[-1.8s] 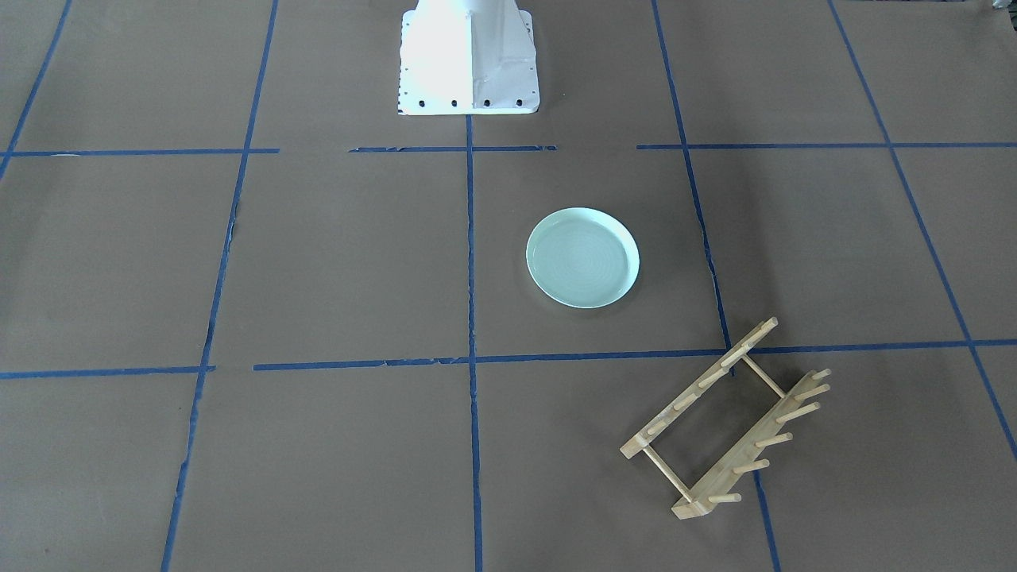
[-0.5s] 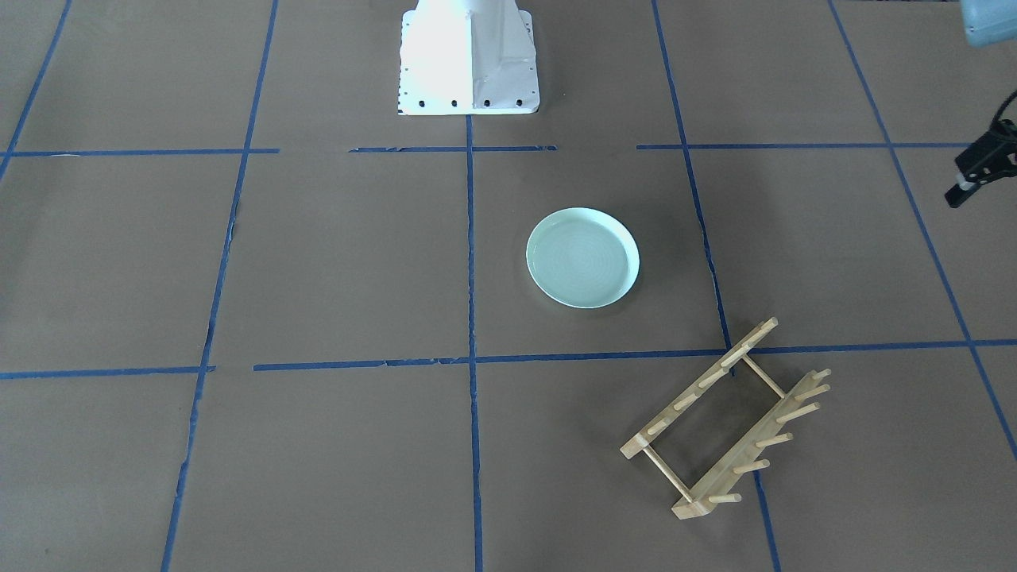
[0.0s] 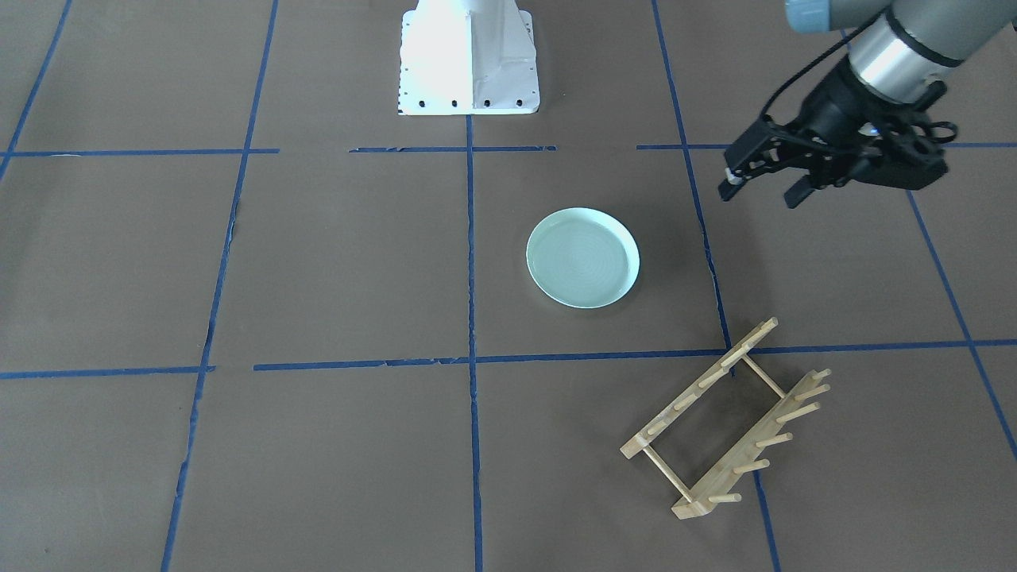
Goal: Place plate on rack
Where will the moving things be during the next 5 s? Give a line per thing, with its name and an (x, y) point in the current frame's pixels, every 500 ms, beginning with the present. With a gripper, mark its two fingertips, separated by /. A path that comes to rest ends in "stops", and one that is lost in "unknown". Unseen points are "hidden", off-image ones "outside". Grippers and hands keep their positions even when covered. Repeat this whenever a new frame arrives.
pale green plate: (583, 257) (583, 257) (583, 257) (583, 257) (583, 257) (583, 257) (584, 255) (636, 237) (705, 214) (772, 194) (764, 257)
robot's left gripper: (788, 205)/(727, 197) (635, 210)/(572, 212) (565, 231)/(510, 236) (557, 250)/(506, 254) (552, 257)/(512, 259) (541, 260)/(522, 261) (535, 258)/(531, 258) (577, 217)/(575, 218) (695, 138)/(693, 138) (724, 153)/(722, 152) (752, 186)/(751, 185)

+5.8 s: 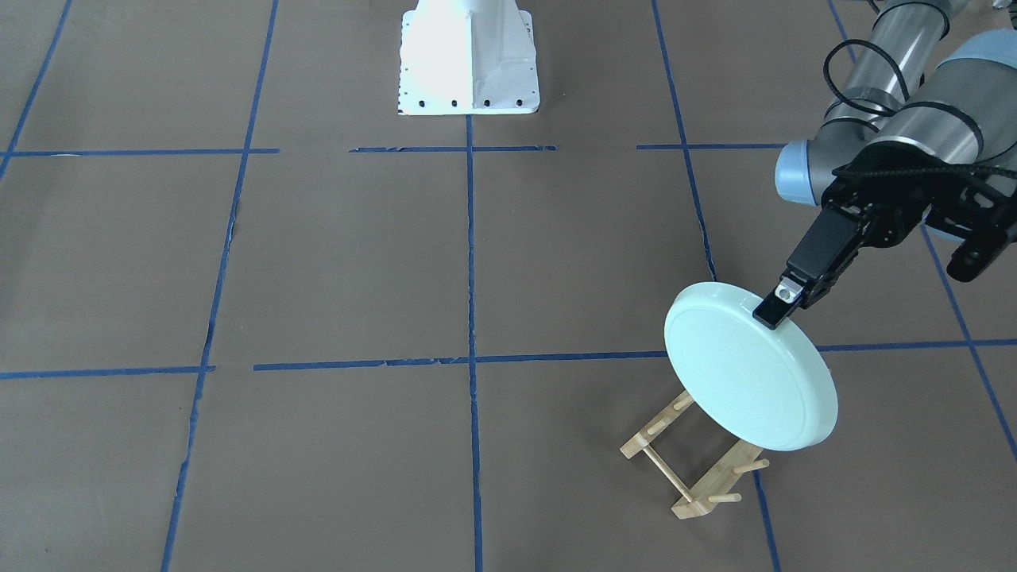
pale green plate: (750, 365) (741, 381) (744, 398) (749, 415) (744, 422) (735, 427) (726, 431) (716, 447) stops
robot's left gripper: (762, 320)/(762, 319) (749, 345)/(749, 344) (751, 366)/(751, 365) (756, 383)/(756, 383) (761, 402)/(761, 402) (743, 409)/(743, 409) (732, 413)/(732, 412) (736, 417)/(735, 414) (752, 418)/(746, 408) (829, 430)/(793, 417) (924, 364)/(859, 349)

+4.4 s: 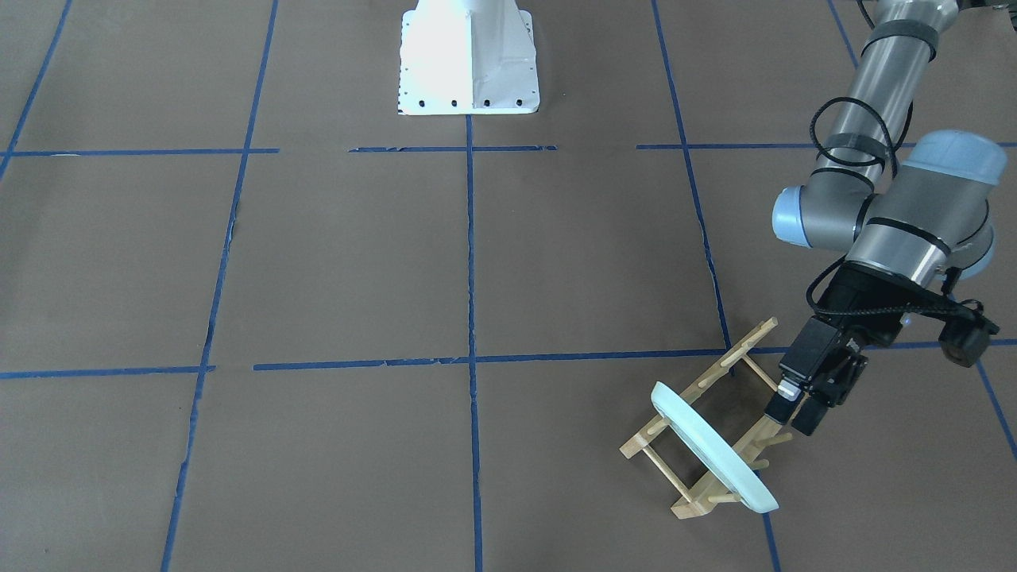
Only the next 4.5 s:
robot's left gripper: (798, 433)/(772, 421) (900, 387)/(843, 372) (967, 330)/(885, 316) outside/(942, 299) outside/(975, 271) outside outside outside outside outside

